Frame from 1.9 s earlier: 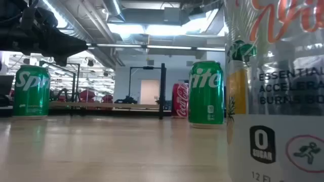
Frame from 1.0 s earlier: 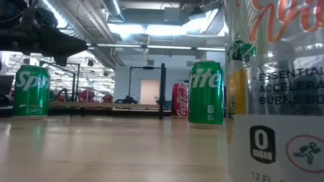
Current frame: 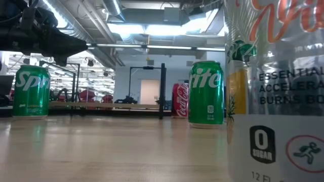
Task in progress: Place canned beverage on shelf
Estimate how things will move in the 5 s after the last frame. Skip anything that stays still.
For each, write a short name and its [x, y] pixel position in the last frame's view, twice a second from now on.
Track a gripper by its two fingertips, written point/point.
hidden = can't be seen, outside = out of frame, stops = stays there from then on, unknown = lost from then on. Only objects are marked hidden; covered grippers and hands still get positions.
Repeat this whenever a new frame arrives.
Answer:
red Coca-Cola can: [181, 101] [181, 101] [181, 101] [181, 101] [181, 101] [181, 101] [181, 101] [181, 101] [185, 89] [186, 68] [167, 44]
robot's left gripper: [87, 47]/[86, 44] [87, 47]/[85, 44] [89, 44]/[87, 41] [85, 28]/[85, 24] [88, 31]/[88, 27] stops
robot's right gripper: [255, 48]/[253, 51] [252, 47]/[251, 50] [248, 51]/[249, 54] [245, 42]/[246, 45] [215, 37]/[216, 39] [191, 56]/[194, 59] [176, 72]/[185, 77] [176, 88]/[185, 90] [178, 88]/[183, 90] [185, 51]/[191, 54] [162, 21]/[168, 26]

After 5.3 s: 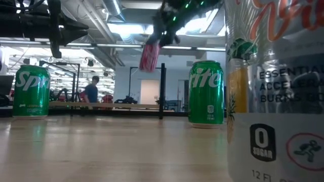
red Coca-Cola can: [150, 56] [148, 81] [148, 87] [154, 87] stops
wooden shelf with black metal frame: [103, 94] [103, 94] [107, 94] [109, 94] stops
robot's left gripper: [88, 31]/[88, 27] [88, 31]/[89, 27] [88, 31]/[89, 27] [88, 31]/[89, 27] [88, 31]/[89, 27] [88, 32]/[88, 28] [96, 18]/[95, 7] [128, 12]/outside [136, 19]/[138, 6] stops
robot's right gripper: [148, 46]/[155, 49] [145, 70]/[152, 72] [146, 76]/[152, 78] [151, 74]/[158, 76] [149, 76]/[157, 78] [155, 40]/[162, 46] [184, 3]/[184, 17] outside outside/[265, 7] outside outside

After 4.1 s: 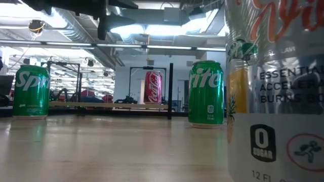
robot's right gripper: outside/[278, 16] outside outside outside outside outside/[320, 65] [309, 68]/[294, 74] [307, 46]/[284, 59] [296, 56]/[279, 65] [285, 48]/[272, 58] [282, 66]/[270, 72]

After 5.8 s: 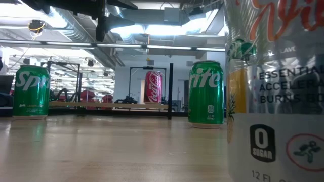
red Coca-Cola can: hidden hidden hidden hidden [171, 38] [150, 64] [148, 79] [151, 85] [153, 85] [154, 85] [159, 85]
robot's left gripper: [135, 22]/[138, 8] [135, 22]/[138, 8] [135, 19]/[137, 5] [120, 4]/outside [112, 16]/[113, 6] [111, 20]/[112, 14] [109, 25]/[111, 19] stops
robot's right gripper: [283, 59]/[270, 65] [281, 77]/[270, 82] [276, 76]/[269, 80] [221, 19]/[225, 29] [163, 24]/[172, 29] [145, 53]/[155, 56] [142, 69]/[153, 70] [144, 75]/[154, 76] [145, 74]/[159, 74] [146, 69]/[159, 69] [149, 71]/[162, 70]

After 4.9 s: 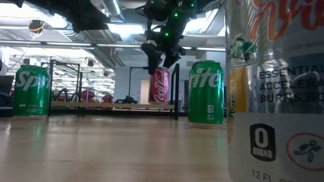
green Sprite can: [31, 92] [31, 92] [31, 92] [31, 92] [31, 92] [32, 92] [34, 92] [47, 80] [101, 31] [125, 18] [138, 17]
robot's left gripper: [109, 27]/[110, 21] [107, 26]/[108, 18] [80, 36]/[81, 27] [73, 39]/[82, 26] [59, 47]/[74, 35] [26, 62]/[44, 60] [28, 82]/[45, 80] [38, 79]/[47, 76] [101, 22]/[107, 8] [138, 10]/outside [144, 9]/outside
robot's right gripper: [151, 73]/[163, 71] [149, 30]/[159, 34] [188, 25]/[191, 30] [213, 20]/[215, 27] [211, 19]/[212, 25] [211, 19]/[211, 25] [210, 19]/[211, 25] [210, 19]/[211, 25] [192, 21]/[193, 29] [169, 6]/[170, 10] [164, 19]/[164, 20]

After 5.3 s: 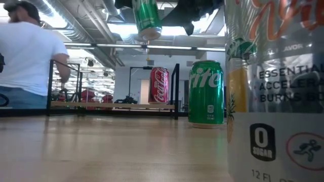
green Sprite can: [147, 16] [139, 28] [135, 56] [136, 68] [138, 77] [139, 85] stops
robot's left gripper: [145, 11]/outside [137, 23]/[141, 14] [136, 50]/[138, 46] [141, 73]/[143, 69] [142, 79]/[143, 76] [143, 76]/[145, 74] [151, 52]/[152, 47] [164, 25]/[165, 8] outside [191, 32]/[186, 8] [199, 35]/[206, 8]
robot's right gripper: [161, 24]/[161, 24] [166, 12]/[166, 12] [181, 14]/[181, 14] [183, 18]/[183, 18] [184, 21]/[184, 21] [185, 21]/[185, 21] [185, 21]/[185, 21] [196, 27]/[197, 31] [241, 14]/[243, 31] outside/[280, 5] outside

